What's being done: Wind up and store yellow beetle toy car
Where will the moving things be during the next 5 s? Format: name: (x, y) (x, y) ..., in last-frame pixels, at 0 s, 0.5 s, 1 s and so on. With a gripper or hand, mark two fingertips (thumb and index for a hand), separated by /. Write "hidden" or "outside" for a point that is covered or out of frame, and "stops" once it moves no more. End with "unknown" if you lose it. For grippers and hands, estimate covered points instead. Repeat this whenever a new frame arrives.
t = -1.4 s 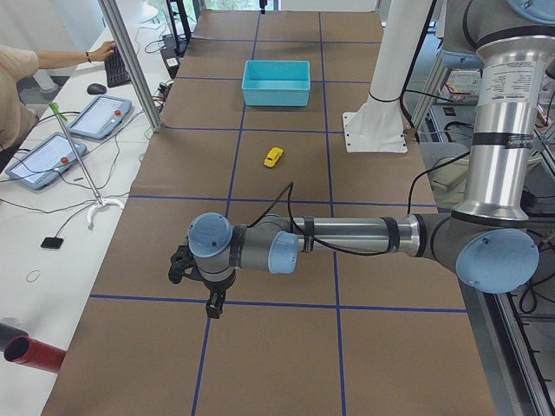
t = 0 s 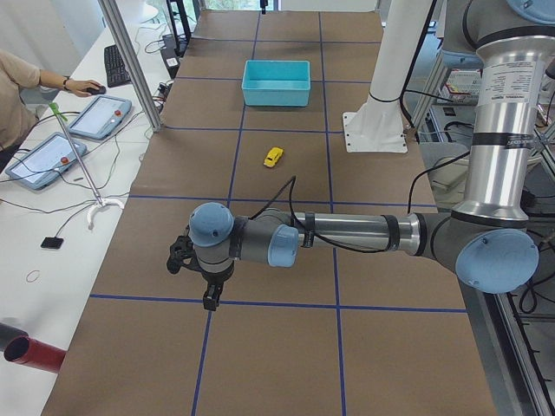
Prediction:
person's hand: (91, 94)/(101, 88) (80, 90)/(88, 85) (68, 86)/(74, 81) outside outside outside outside outside outside outside outside
robot's left gripper: (215, 301)/(225, 270) (216, 271)/(230, 245) (209, 229)/(226, 210) (221, 181)/(240, 168) (253, 147)/(273, 139) (270, 138)/(291, 134) (266, 134)/(287, 137) (274, 139)/(293, 143) (269, 146)/(287, 152) (266, 146)/(283, 151) (267, 150)/(282, 155)

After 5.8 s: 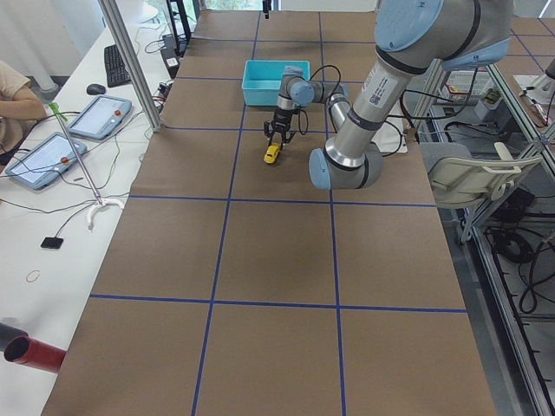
yellow beetle toy car: (272, 153) (259, 159) (251, 165) (251, 173) (251, 182) (252, 186) (252, 188) (252, 189) (252, 195) (253, 199) (254, 204)
robot's left gripper: (270, 148)/(280, 152) (255, 144)/(266, 147) (245, 161)/(257, 163) (244, 173)/(256, 175) (246, 179)/(258, 180) (247, 180)/(258, 181) (247, 181)/(259, 182) (247, 183)/(259, 184) (248, 188)/(260, 189) (248, 194)/(260, 195) (249, 199)/(261, 200)

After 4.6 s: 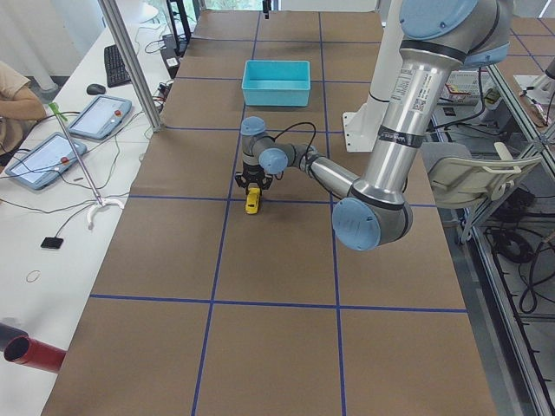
yellow beetle toy car: (253, 200) (254, 205) (254, 210) (253, 213) (254, 216) (255, 219) (257, 223) (258, 227) (258, 226) (261, 213) (267, 190)
robot's left gripper: (248, 195)/(260, 196) (249, 200)/(261, 201) (249, 204)/(261, 205) (249, 207)/(261, 208) (251, 210)/(263, 211) (251, 212)/(263, 213) (252, 216)/(264, 218) (253, 220)/(266, 221) (253, 222)/(266, 223) (251, 221)/(268, 223) (247, 220)/(270, 223)

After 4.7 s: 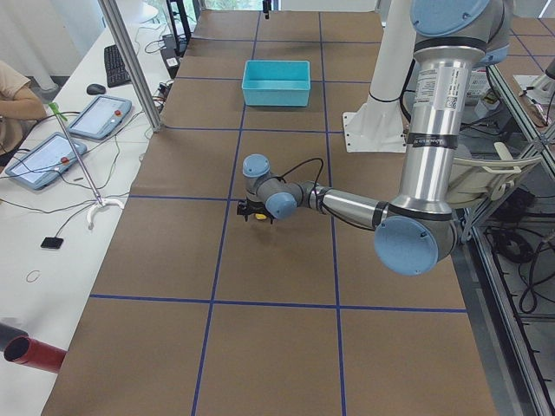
yellow beetle toy car: (262, 207) (270, 177) (278, 147) (287, 117) stops
robot's left gripper: (248, 220)/(271, 223) (244, 221)/(267, 223) (226, 229)/(250, 224) (218, 245)/(234, 226) (215, 271)/(224, 244) (222, 290)/(229, 260) (235, 304)/(241, 273) (236, 306)/(242, 274) (251, 317)/(255, 284) (247, 312)/(252, 279) (247, 311)/(252, 279)
robot's right gripper: (268, 23)/(270, 15) (268, 23)/(270, 15) (266, 21)/(268, 13) (258, 19)/(260, 11) (253, 33)/(252, 24) (265, 56)/(256, 47) (289, 78)/(272, 73) (294, 99)/(275, 95) (299, 110)/(282, 107) (298, 114)/(280, 111) (296, 116)/(278, 113)

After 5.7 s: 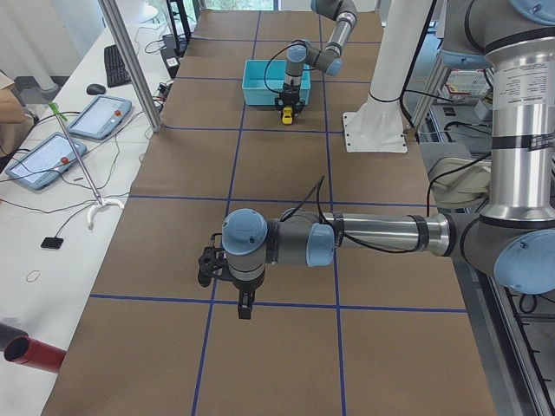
yellow beetle toy car: (287, 115) (289, 115) (271, 83) (273, 63) (275, 68) (276, 77) (279, 80) (280, 83) stops
robot's right gripper: (294, 121)/(280, 119) (293, 122)/(283, 121) (279, 98)/(268, 96) (278, 65)/(267, 64) (280, 75)/(270, 75) (282, 85)/(272, 85) (285, 90)/(276, 90) (286, 90)/(276, 90) (289, 83)/(272, 83) (267, 53)/(252, 47) (252, 21)/(249, 12)

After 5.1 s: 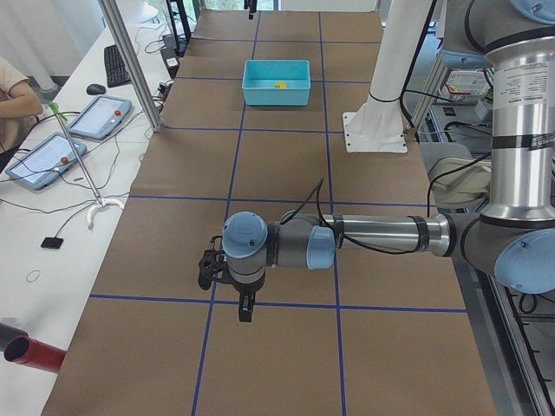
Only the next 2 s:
robot's right gripper: (256, 19)/(254, 9) (267, 12)/(268, 4) stops

